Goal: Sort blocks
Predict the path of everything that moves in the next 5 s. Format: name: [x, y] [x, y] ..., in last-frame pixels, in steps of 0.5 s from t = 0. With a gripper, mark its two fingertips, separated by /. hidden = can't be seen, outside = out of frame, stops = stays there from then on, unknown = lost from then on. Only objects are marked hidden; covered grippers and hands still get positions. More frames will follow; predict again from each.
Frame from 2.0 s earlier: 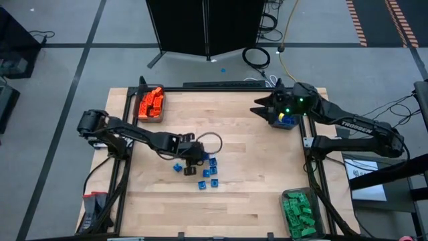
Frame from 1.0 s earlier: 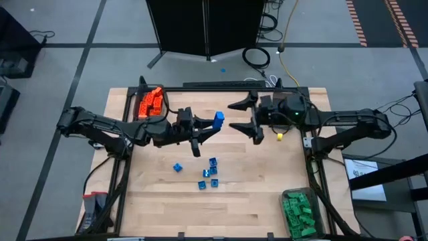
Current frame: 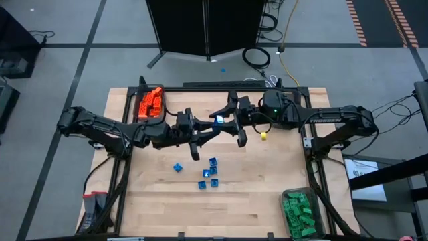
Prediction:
blue block: [218, 123] hidden hidden hidden hidden [288, 106] stops
robot's left gripper: [218, 125]/[219, 131] [218, 125]/[219, 132] [209, 124]/[216, 136] [205, 125]/[212, 136] [201, 130]/[208, 142] [201, 130]/[208, 142] [201, 130]/[208, 142] [182, 155]/[184, 169] [178, 159]/[179, 172] stops
robot's right gripper: [211, 124]/[209, 115] [212, 126]/[210, 120] [239, 92]/[242, 87] [274, 92]/[279, 92] [283, 96]/[288, 97] [288, 99]/[293, 99] [281, 99]/[293, 99] [256, 91]/[265, 87] [248, 89]/[256, 83] stops

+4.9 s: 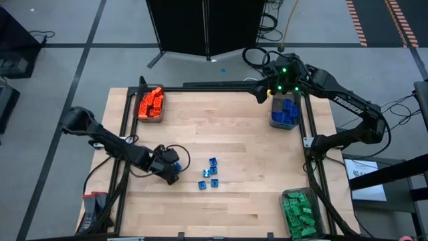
blue block: [177, 167] [177, 167] [185, 165] [201, 158] [207, 157] [205, 163] [204, 169] [206, 176] [208, 179] stops
robot's left gripper: [175, 159]/[180, 170] [175, 163]/[179, 170] [185, 165]/[188, 170] [206, 152]/[208, 158] [212, 155]/[211, 161] [212, 157]/[212, 163] [207, 170]/[205, 176] [209, 176]/[208, 181] [211, 179]/[209, 184] stops
robot's right gripper: [247, 90]/[255, 84] [248, 91]/[255, 85] [246, 98]/[252, 90] [238, 128]/[236, 112] [227, 156]/[223, 141] [217, 160]/[215, 147] [214, 177]/[210, 162] [211, 180]/[208, 165] [210, 188]/[206, 173] [209, 189]/[205, 175] [206, 183]/[204, 175]

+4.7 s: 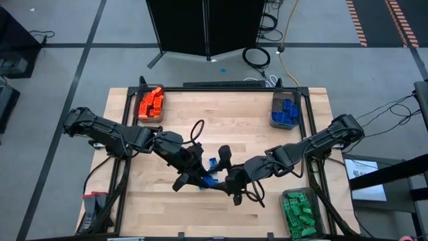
blue block: [209, 180] [208, 180] [217, 169] [229, 151] hidden hidden [278, 106] [278, 106] hidden hidden hidden
blue block: [214, 183] [214, 183] [214, 183] [214, 183] [214, 183] [214, 183] [214, 183] [214, 183] [214, 183] [214, 184] [215, 191]
robot's left gripper: [211, 180]/[209, 185] [211, 181]/[209, 186] [210, 177]/[204, 190] [190, 146]/[193, 161] [188, 141]/[192, 156] [184, 142]/[187, 157] [185, 141]/[187, 157] [200, 144]/[208, 155] [211, 151]/[219, 162] [211, 152]/[217, 163] [209, 155]/[214, 164]
robot's right gripper: [208, 186]/[204, 174] [206, 182]/[204, 178] [207, 181]/[206, 176] [256, 120]/[258, 117] [285, 94]/[289, 93] [279, 104]/[282, 104] [274, 106]/[285, 103] [265, 89]/[275, 85] [273, 94]/[283, 89] [272, 100]/[282, 94] [272, 100]/[281, 94]

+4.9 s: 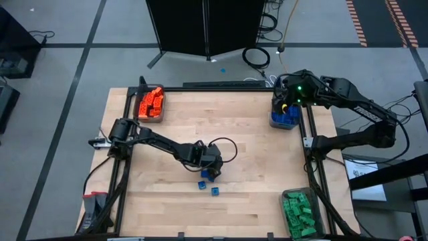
blue block: hidden hidden [225, 133] [223, 118] [226, 117] [227, 116] [227, 116] [227, 117] [246, 97] hidden hidden
robot's left gripper: [209, 155]/[215, 164] [216, 157]/[218, 162] [229, 131]/[231, 135] [228, 118]/[227, 122] [231, 115]/[230, 119] [231, 114]/[231, 118] [231, 114]/[231, 118] [232, 115]/[231, 119] [225, 110]/[223, 122] [186, 90]/[192, 101] [184, 99]/[192, 110]
robot's right gripper: [272, 100]/[281, 94] [269, 102]/[277, 95] [264, 117]/[266, 103] [231, 130]/[234, 112] [228, 130]/[231, 112] [225, 127]/[230, 107] [220, 126]/[225, 108] [221, 121]/[224, 112] [229, 109]/[233, 101] [295, 82]/[301, 80] [285, 98]/[290, 97]

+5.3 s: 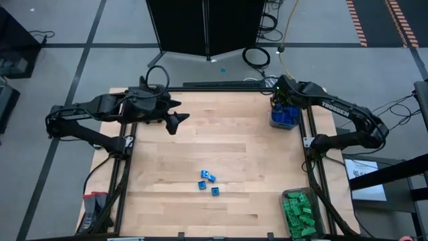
blue block: [211, 178] hidden hidden hidden hidden hidden [223, 119] [224, 116] [224, 113] stops
robot's left gripper: [182, 103]/[190, 114] [188, 114]/[194, 127] [216, 157]/[215, 173] [215, 171]/[212, 184] [215, 168]/[214, 172] [218, 162]/[218, 166] [227, 122]/[228, 125] [226, 111]/[226, 113] [226, 108]/[226, 110] stops
robot's right gripper: [285, 100]/[290, 99] [277, 103]/[290, 100] [270, 98]/[279, 94] [274, 99]/[283, 96] [275, 100]/[284, 96] [276, 104]/[283, 99] [276, 109]/[275, 96] [238, 118]/[241, 102] [227, 122]/[230, 103] [227, 124]/[231, 104] [220, 125]/[225, 106]

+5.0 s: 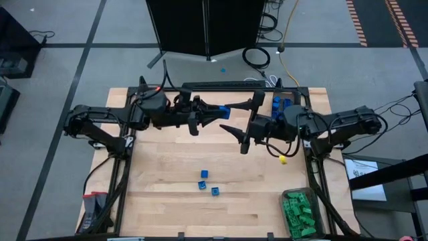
blue block: [225, 112] [224, 113] [227, 109] [272, 87] hidden hidden hidden [285, 107] hidden hidden hidden
robot's left gripper: [226, 108]/[226, 110] [226, 108]/[226, 110] [226, 110]/[226, 115] [217, 110]/[221, 119] [211, 106]/[217, 115] [207, 112]/[213, 122] [207, 120]/[210, 132] [204, 160]/[203, 176] [216, 179]/[216, 194] [215, 182]/[215, 196] [218, 183]/[218, 197]
robot's right gripper: [220, 125]/[225, 106] [222, 117]/[224, 109] [223, 114]/[226, 106] [266, 82]/[272, 77] [287, 97]/[293, 96] [285, 102]/[291, 101] [279, 104]/[292, 102] [261, 98]/[269, 91] [257, 105]/[264, 96] [258, 108]/[264, 98] [258, 108]/[265, 99]

